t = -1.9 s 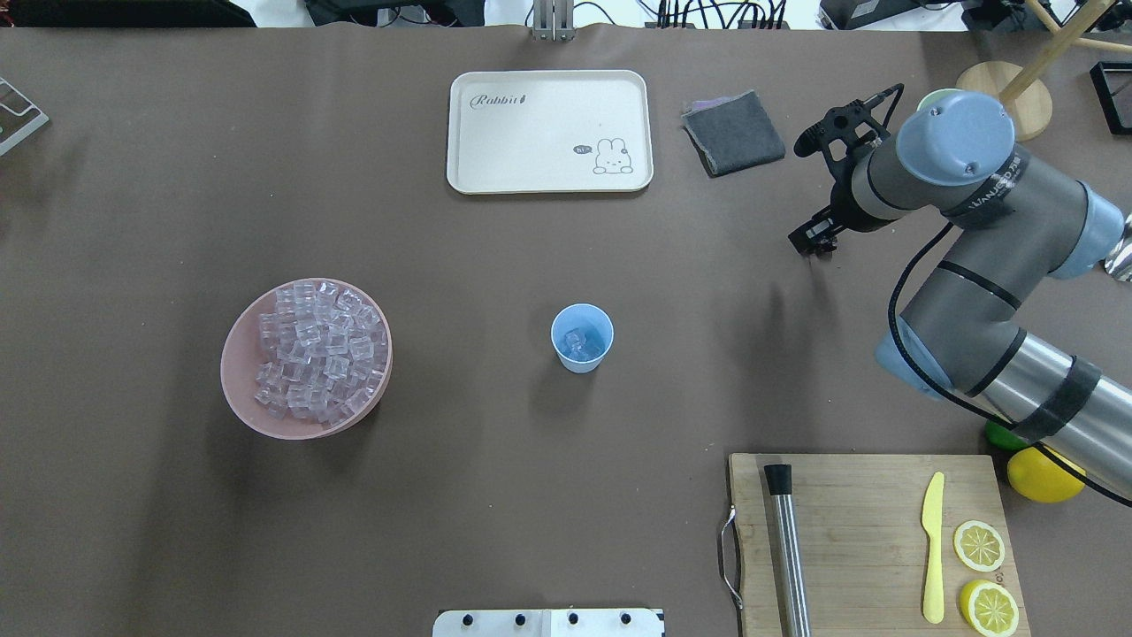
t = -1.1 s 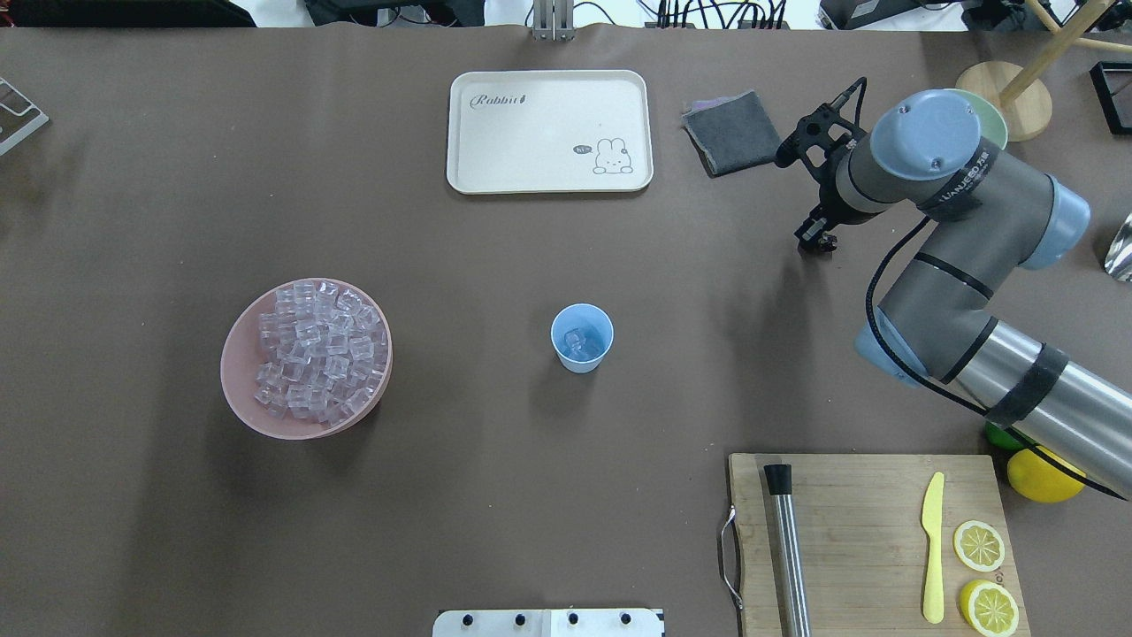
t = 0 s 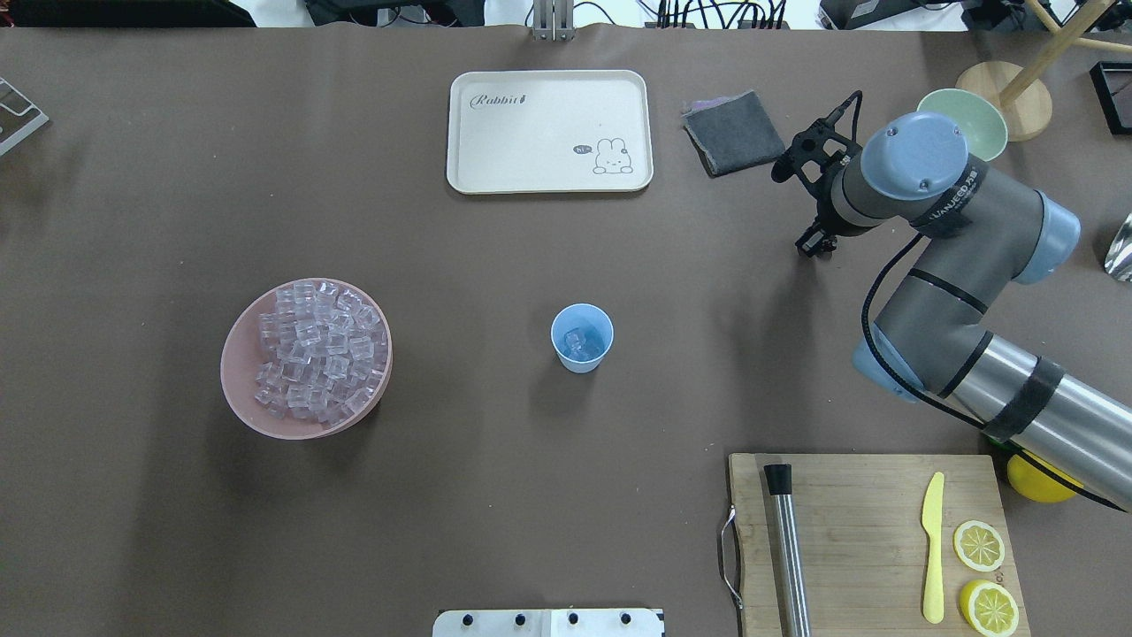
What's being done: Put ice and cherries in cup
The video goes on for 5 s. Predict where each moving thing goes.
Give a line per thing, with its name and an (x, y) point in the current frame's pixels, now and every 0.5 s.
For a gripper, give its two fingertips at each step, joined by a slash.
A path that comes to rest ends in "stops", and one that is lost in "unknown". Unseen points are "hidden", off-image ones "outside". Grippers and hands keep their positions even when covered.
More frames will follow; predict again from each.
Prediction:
dark cherries: (826, 244) (813, 239) (739, 246) (650, 284) (612, 317) (600, 322) (588, 327) (584, 332) (584, 337) stops
robot's right gripper: (812, 233)/(820, 224) (811, 221)/(812, 220) (750, 224)/(751, 224) (645, 268)/(646, 268) (622, 312)/(623, 313) (591, 326)/(592, 326) (591, 314)/(591, 314) (596, 314)/(597, 314) (595, 325)/(596, 325) (594, 335)/(595, 336) (581, 328)/(611, 332)

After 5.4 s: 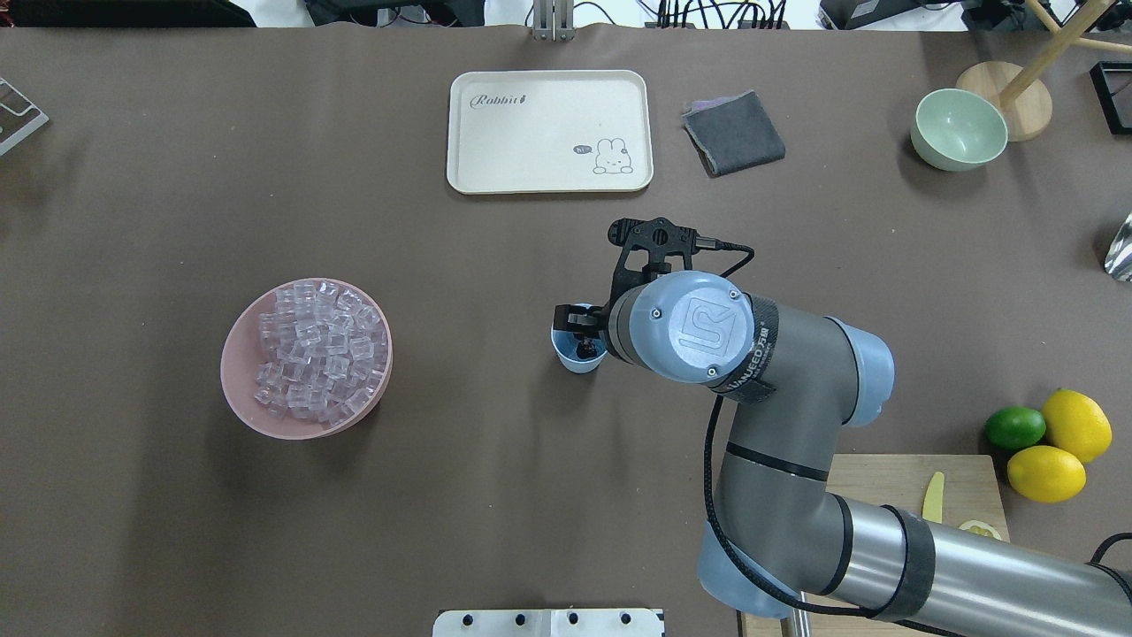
robot's right gripper: (576, 321)/(643, 330) (610, 281)/(682, 286) (729, 230)/(804, 225) (1000, 198)/(1072, 174) outside outside outside outside outside outside outside

